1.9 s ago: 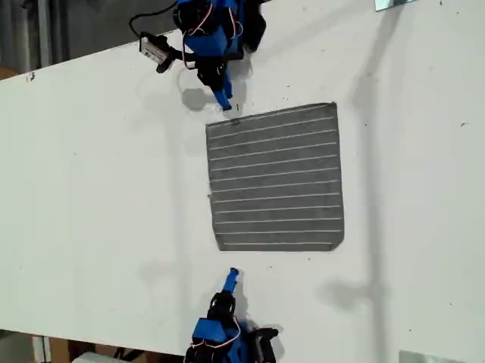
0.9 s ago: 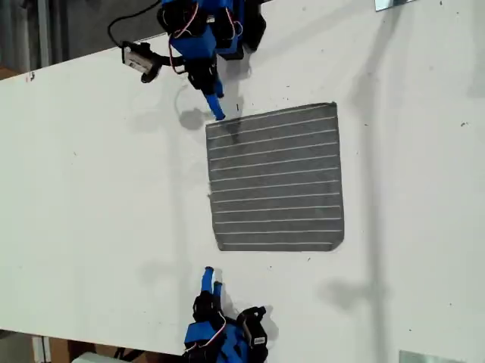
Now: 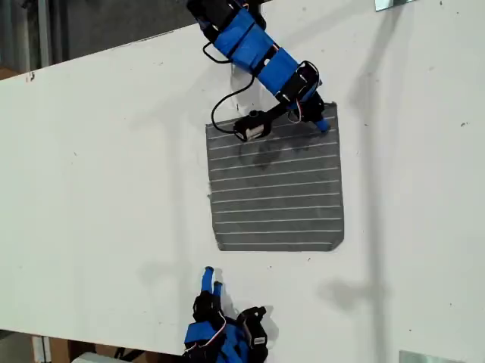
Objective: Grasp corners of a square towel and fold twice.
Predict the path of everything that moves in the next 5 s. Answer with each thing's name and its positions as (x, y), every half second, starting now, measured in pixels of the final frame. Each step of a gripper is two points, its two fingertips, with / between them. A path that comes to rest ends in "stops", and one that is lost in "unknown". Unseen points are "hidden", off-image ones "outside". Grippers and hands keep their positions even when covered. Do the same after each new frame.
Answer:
gray striped towel: (276, 180) (278, 180) (278, 180) (279, 180) (280, 183) (280, 183) (281, 183) (280, 183) (279, 185) (266, 186) (246, 186)
left gripper: (325, 130)/(320, 114) (332, 125)/(325, 111) (331, 125)/(325, 113) (329, 125)/(324, 115) (328, 132)/(325, 124) (326, 133)/(324, 127) (326, 133)/(324, 127) (326, 134)/(324, 128) (323, 135)/(322, 129) (297, 138)/(295, 133) (252, 142)/(250, 137)
right gripper: (209, 268)/(217, 283) (209, 268)/(217, 283) (247, 262)/(250, 275) (288, 255)/(286, 266) (302, 253)/(297, 264) (321, 244)/(315, 256) (336, 230)/(329, 247) (337, 232)/(333, 243) (331, 241)/(329, 245) (299, 240)/(299, 245) (247, 241)/(248, 246)

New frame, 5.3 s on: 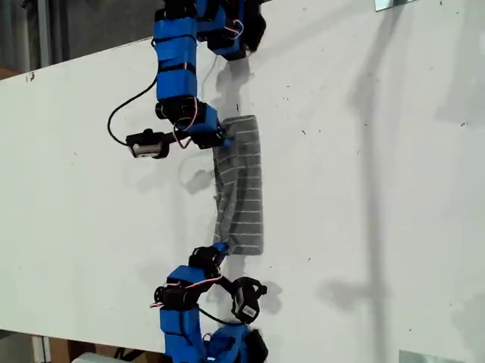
gray striped towel: (238, 187) (232, 189) (235, 187) (235, 187) (235, 186) (235, 186) (229, 169) (224, 154) (224, 159) (223, 163) (223, 167)
left gripper: (230, 143)/(228, 138) (218, 142)/(217, 136) (242, 137)/(241, 131) (244, 140)/(239, 125) (243, 144)/(234, 118) (239, 144)/(229, 113) (231, 126)/(227, 107) (223, 116)/(224, 110) (217, 132)/(218, 126) (211, 147)/(212, 142) (214, 169)/(213, 163)
right gripper: (224, 246)/(225, 250) (223, 247)/(223, 251) (242, 247)/(242, 251) (246, 241)/(245, 254) (247, 235)/(245, 257) (243, 243)/(243, 269) (238, 264)/(242, 286) (237, 272)/(244, 290) (237, 271)/(243, 287) (237, 269)/(243, 284) (234, 268)/(241, 282)

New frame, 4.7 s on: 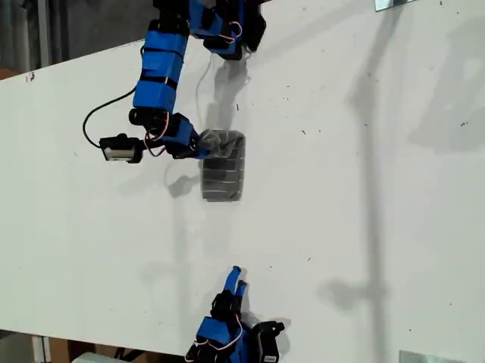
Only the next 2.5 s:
left gripper: (208, 154)/(209, 149) (211, 176)/(209, 169) (206, 191)/(202, 181) (212, 132)/(212, 118) (237, 113)/(239, 96) (244, 109)/(244, 94)
right gripper: (236, 268)/(242, 283) (234, 268)/(241, 282) (233, 268)/(239, 282) (232, 268)/(239, 282) (244, 270)/(248, 284) (251, 273)/(249, 286)

